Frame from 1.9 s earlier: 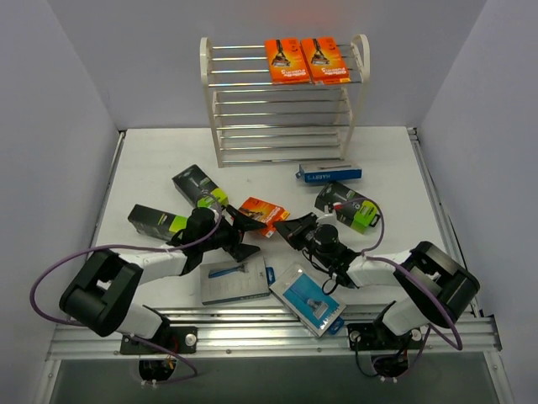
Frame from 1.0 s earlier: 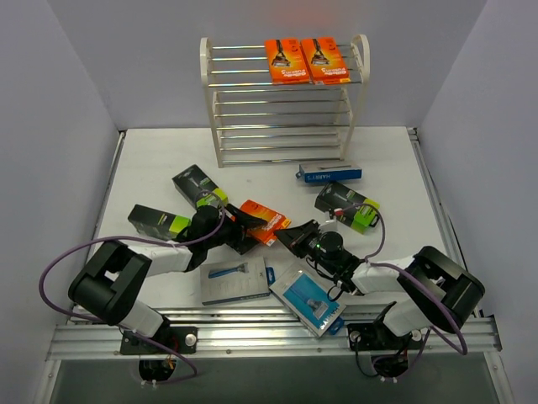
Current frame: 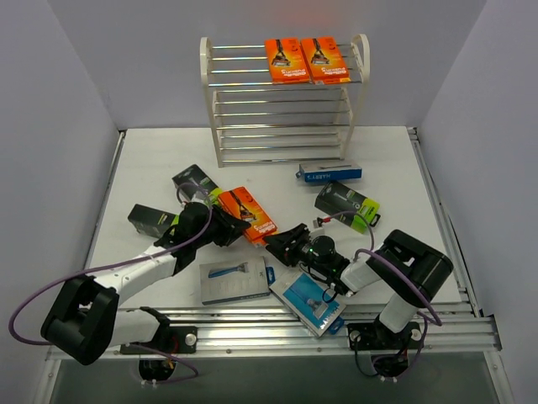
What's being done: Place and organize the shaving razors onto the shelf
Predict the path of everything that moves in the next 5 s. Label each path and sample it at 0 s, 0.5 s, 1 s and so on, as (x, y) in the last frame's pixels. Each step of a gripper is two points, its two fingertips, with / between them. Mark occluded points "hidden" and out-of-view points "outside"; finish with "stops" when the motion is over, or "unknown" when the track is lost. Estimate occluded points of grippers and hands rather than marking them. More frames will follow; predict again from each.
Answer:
orange Gillette razor box: (247, 215) (238, 201) (239, 201) (245, 210) (247, 209) (246, 211) (247, 211) (249, 201) (250, 193) (250, 191) (248, 189)
robot's left gripper: (245, 229)/(249, 224) (228, 206)/(233, 201) (230, 216)/(234, 213) (235, 224)/(238, 222) (238, 222)/(240, 220) (233, 224)/(239, 219) (213, 214)/(227, 210) (221, 234)/(230, 225) (227, 224)/(231, 215) (229, 219)/(230, 213) (232, 219)/(233, 214)
robot's right gripper: (264, 239)/(266, 245) (263, 232)/(268, 243) (263, 206)/(273, 212) (258, 209)/(266, 211) (258, 206)/(259, 207) (258, 207)/(259, 208) (259, 208)/(260, 209) (262, 196)/(263, 197) (264, 189)/(264, 191) stops

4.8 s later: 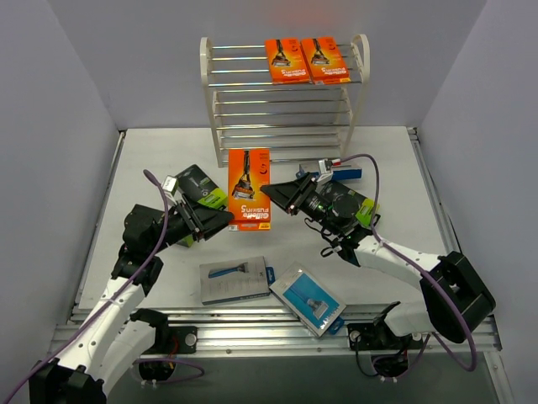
orange Gillette razor box: (249, 189) (248, 189) (247, 191) (246, 189) (244, 165) (241, 114) (235, 59) (244, 50) (248, 52) (248, 52) (244, 55)
robot's left gripper: (232, 219)/(233, 213) (232, 218)/(233, 215) (231, 220)/(232, 217) (229, 220)/(231, 216) (228, 195)/(231, 191) (224, 140)/(228, 135) (221, 84)/(224, 78) (228, 75)/(231, 69) (235, 78)/(238, 72) stops
robot's right gripper: (262, 187)/(263, 189) (260, 187)/(260, 189) (260, 187)/(261, 191) (278, 185)/(278, 190) (307, 193)/(307, 198) (312, 206)/(314, 212) (314, 213)/(316, 219) (316, 223)/(318, 229) stops

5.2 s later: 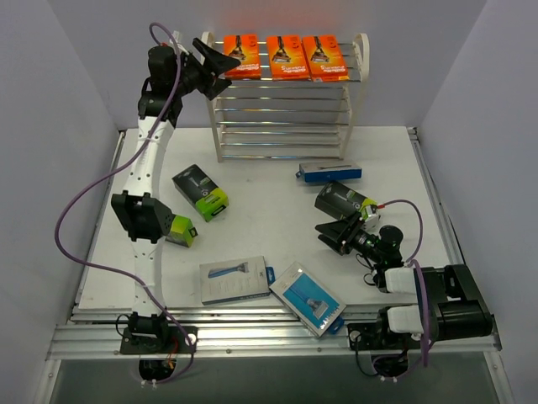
robot's left gripper: (230, 81)/(238, 61) (231, 88)/(239, 68) (229, 90)/(238, 69) (229, 82)/(237, 61) (230, 76)/(236, 55) (230, 75)/(237, 54) (236, 75)/(242, 55) (239, 74)/(246, 55) (238, 78)/(244, 59) (235, 91)/(242, 71) (193, 121)/(202, 104)
robot's right gripper: (317, 227)/(319, 234) (318, 227)/(319, 234) (317, 228)/(319, 235) (317, 230)/(319, 237) (317, 230)/(318, 239) (316, 234)/(318, 243) (315, 235)/(317, 245) (315, 235)/(316, 244) (316, 232)/(317, 241) (318, 223)/(321, 229) (321, 212)/(327, 217)

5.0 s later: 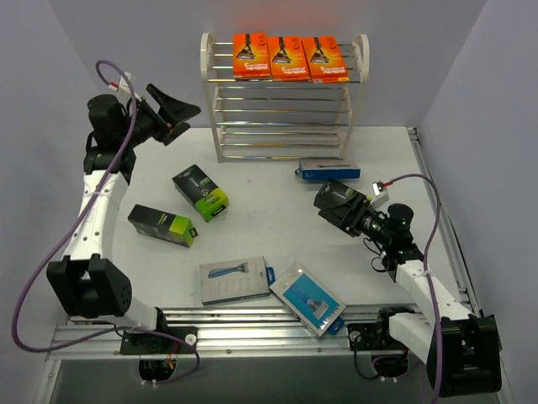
blue Harry's razor box: (329, 171) (329, 171) (329, 171) (329, 171) (329, 171) (328, 170) (327, 169) (327, 166) (326, 165) (320, 173) (313, 188)
robot's left gripper: (189, 124)/(199, 108) (177, 173)/(195, 162) (186, 191)/(202, 179) (183, 188)/(200, 178) (182, 188)/(200, 178) (183, 188)/(200, 179) (183, 189)/(200, 179) (180, 189)/(199, 180) (176, 190)/(196, 181) (215, 193)/(241, 204) (252, 202)/(273, 228)
robot's right gripper: (321, 212)/(327, 217) (328, 190)/(338, 196) (318, 186)/(333, 197) (332, 167)/(345, 185) (340, 163)/(351, 182) (339, 160)/(349, 177) (339, 163)/(344, 172) (341, 162)/(342, 165) (345, 152)/(347, 156) (337, 161)/(340, 165) (326, 180)/(328, 182)

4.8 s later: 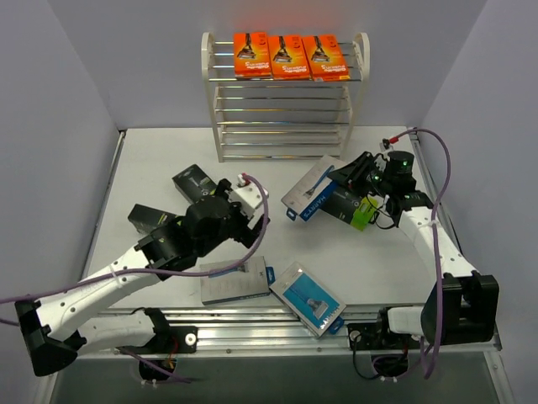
blue Harry's razor box: (315, 188) (309, 189) (305, 191) (303, 192) (299, 194) (264, 178) (224, 173) (223, 164) (222, 155) stops
robot's left gripper: (238, 200)/(262, 223) (267, 207)/(284, 235) (283, 210)/(299, 237) (284, 205)/(294, 221) (283, 206)/(291, 217) (238, 195)/(251, 201) (207, 193)/(215, 189) (209, 182)/(210, 177) stops
robot's right gripper: (330, 175)/(332, 178) (324, 179)/(326, 182) (322, 176)/(323, 179) (322, 179)/(323, 182) (321, 180)/(324, 188) (323, 177)/(328, 187) (315, 180)/(320, 189) (267, 200)/(273, 207) (246, 187)/(251, 195) (231, 188)/(236, 194) (227, 188)/(230, 192)

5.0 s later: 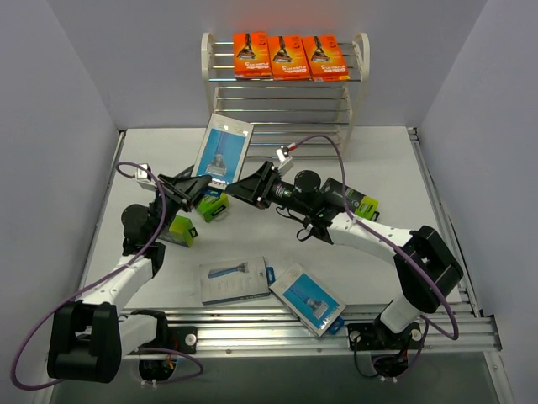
blue Harry's razor box: (222, 155) (220, 155) (209, 163) (207, 171) (212, 173) (228, 165) (240, 143) (249, 124) (251, 115) (251, 107) (250, 102)
robot's left gripper: (211, 180)/(210, 175) (210, 181)/(209, 176) (211, 186)/(210, 179) (210, 190)/(211, 182) (202, 192)/(205, 181) (193, 197)/(200, 184) (189, 192)/(199, 179) (184, 193)/(200, 183) stops
robot's right gripper: (227, 188)/(230, 192) (227, 189)/(229, 192) (227, 188)/(229, 191) (230, 190)/(232, 193) (235, 190)/(237, 193) (248, 182)/(250, 186) (264, 162)/(265, 166) (264, 144)/(266, 148) (262, 129)/(264, 133) (260, 122)/(261, 126) (261, 114)/(262, 118)

